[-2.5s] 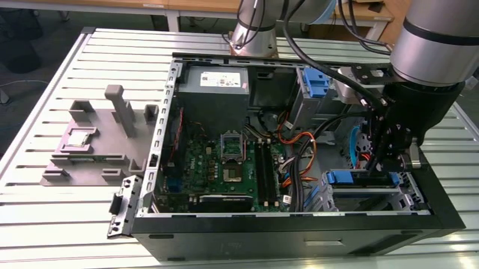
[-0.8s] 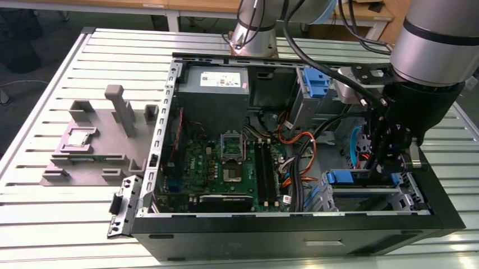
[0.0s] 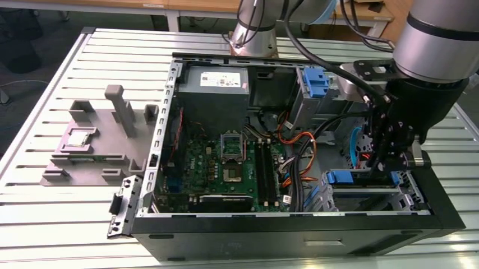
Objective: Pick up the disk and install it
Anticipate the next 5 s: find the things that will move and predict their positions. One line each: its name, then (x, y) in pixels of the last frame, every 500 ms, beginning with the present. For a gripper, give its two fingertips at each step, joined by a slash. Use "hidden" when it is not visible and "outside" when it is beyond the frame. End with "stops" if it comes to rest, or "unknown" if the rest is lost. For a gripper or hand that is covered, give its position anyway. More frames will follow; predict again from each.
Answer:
gripper: (375, 166)/(378, 173) (376, 164)/(379, 172) (377, 167)/(377, 167) (377, 167)/(377, 167) (377, 167)/(377, 167) (377, 166)/(377, 167) (376, 166)/(376, 166) (377, 162)/(377, 163) (380, 157)/(381, 158) stops

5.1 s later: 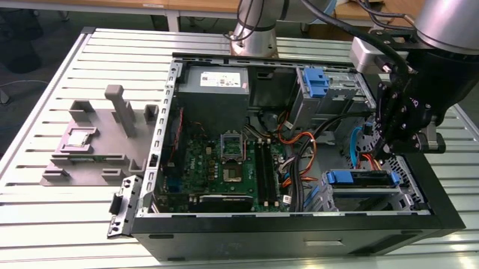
gripper: (381, 155)/(381, 156) (380, 155)/(381, 156) (376, 155)/(376, 155) (376, 154)/(376, 154) (380, 149)/(380, 149) (383, 145)/(383, 145) (381, 142)/(381, 142) (379, 141)/(379, 141) stops

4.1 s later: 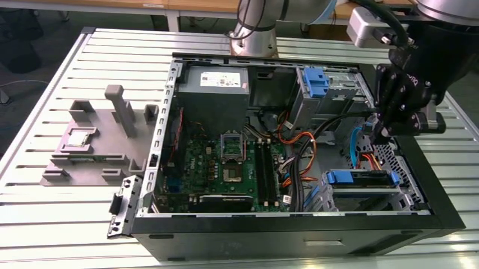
gripper: (378, 141)/(379, 141) (377, 140)/(377, 140) (376, 140)/(376, 140) (374, 139)/(374, 140) (373, 138)/(373, 139) (374, 138)/(374, 138) (375, 137)/(376, 138) (374, 134)/(374, 135) (373, 132)/(373, 132) (372, 130)/(372, 130) (371, 128)/(371, 128)

